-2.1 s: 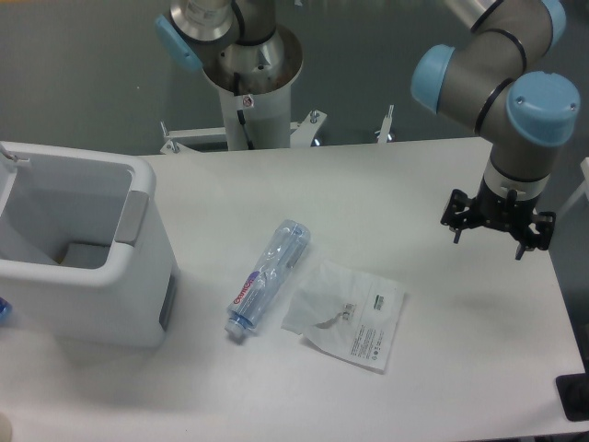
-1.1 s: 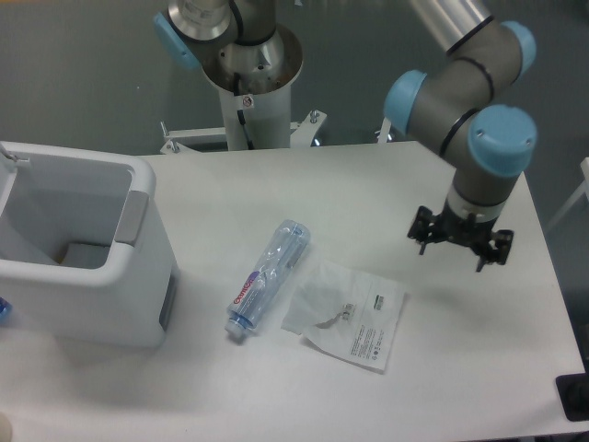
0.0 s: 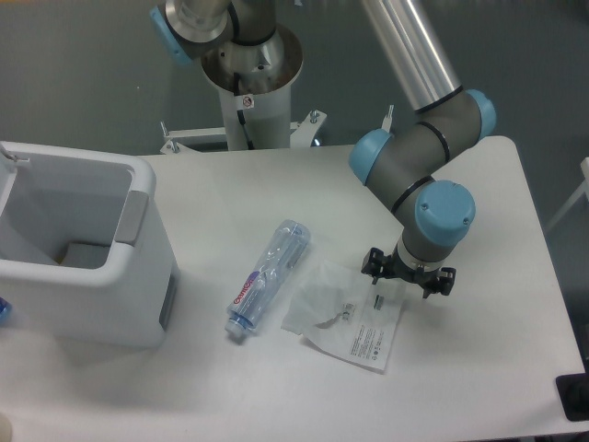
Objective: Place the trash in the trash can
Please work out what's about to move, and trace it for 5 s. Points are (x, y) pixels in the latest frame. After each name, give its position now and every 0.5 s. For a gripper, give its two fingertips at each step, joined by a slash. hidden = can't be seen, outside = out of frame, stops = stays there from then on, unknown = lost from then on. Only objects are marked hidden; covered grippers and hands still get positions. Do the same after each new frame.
white plastic bag: (348, 315) (348, 315) (334, 313) (354, 316) (394, 349) (363, 345) (287, 303) (183, 237) (75, 183) (68, 200) (74, 251)
gripper: (428, 293)/(381, 281) (410, 297)/(370, 287) (391, 293)/(391, 293) (407, 291)/(407, 291) (432, 291)/(432, 291) (407, 265)/(407, 265) (324, 216)/(324, 216) (220, 137)/(220, 137) (130, 120)/(130, 120) (113, 135)/(97, 127) (148, 150)/(80, 116)

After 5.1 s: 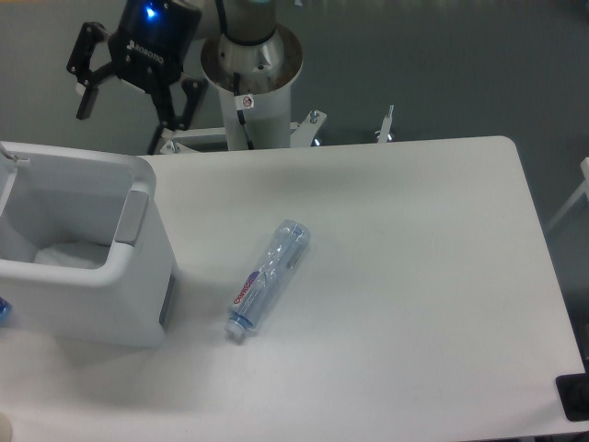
clear plastic bottle: (269, 277) (269, 277) (269, 277) (269, 277) (269, 277) (269, 277) (268, 278) (268, 280) (267, 282) (278, 285) (281, 290)
gripper: (150, 154)/(82, 120) (230, 208)/(162, 182) (303, 268)/(241, 250) (307, 305)/(252, 290) (285, 318)/(233, 303) (269, 326)/(219, 311) (260, 339)/(218, 326) (252, 333)/(223, 323) (245, 333)/(237, 330) (258, 346)/(251, 344) (264, 343)/(255, 340)

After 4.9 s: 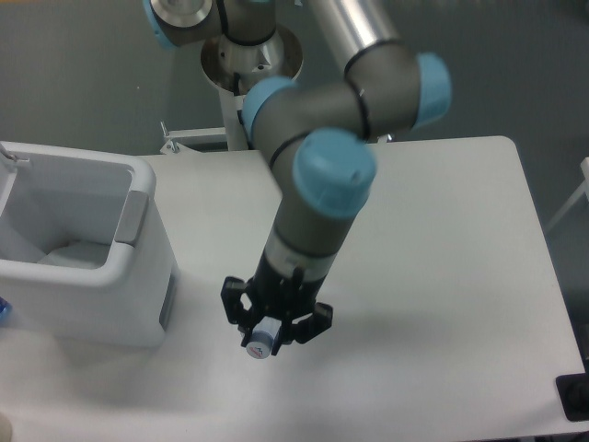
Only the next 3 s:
clear plastic bottle: (287, 295) (259, 273) (163, 237) (76, 206) (61, 216) (97, 245) (97, 245)
gripper: (265, 346)/(257, 344) (233, 320)/(223, 316) (105, 244)/(94, 238) outside outside (14, 220)/outside (279, 266)/(198, 233)

